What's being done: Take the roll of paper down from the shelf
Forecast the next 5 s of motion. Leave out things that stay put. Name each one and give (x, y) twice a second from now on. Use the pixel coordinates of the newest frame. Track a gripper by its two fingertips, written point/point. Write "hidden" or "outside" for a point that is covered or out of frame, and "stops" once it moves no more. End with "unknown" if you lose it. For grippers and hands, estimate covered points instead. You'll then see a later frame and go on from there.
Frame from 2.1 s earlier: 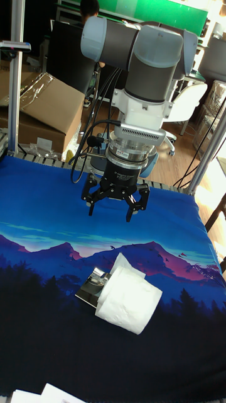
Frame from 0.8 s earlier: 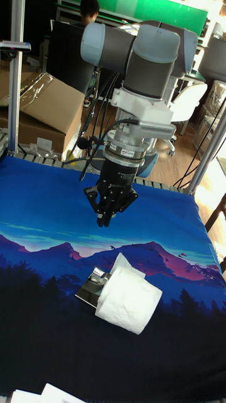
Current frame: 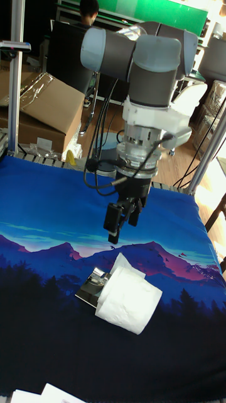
black two-finger gripper: (113, 242)/(132, 225) (114, 255)/(129, 235) (115, 262)/(130, 241) (116, 269)/(131, 248) (120, 271)/(134, 249) (122, 276)/(134, 254) (123, 284)/(133, 262) (120, 294)/(131, 271) (119, 297)/(129, 275) (118, 297)/(129, 276) (117, 298)/(128, 277)

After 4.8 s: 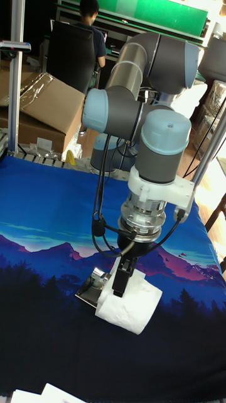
white toilet paper roll: (129, 299) (128, 300) (129, 302) (128, 301) (127, 300) (123, 296) (116, 290) (106, 284) (91, 278) (72, 275) (57, 274)
black two-finger gripper: (118, 296)/(129, 275) (116, 301)/(127, 279) (117, 303)/(126, 283) (116, 300)/(124, 284) (115, 297)/(121, 285) (112, 293)/(117, 283) (105, 287)/(109, 277) (94, 280)/(99, 271) (80, 272)/(84, 264) (73, 266)/(76, 260) (71, 260)/(73, 256)

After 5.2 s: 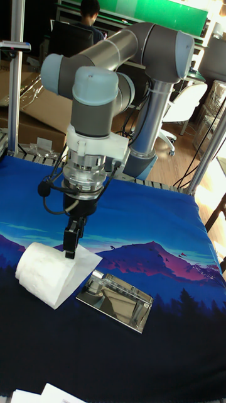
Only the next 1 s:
black two-finger gripper: (70, 257)/(72, 255) (78, 242)/(81, 241) (89, 239)/(93, 238)

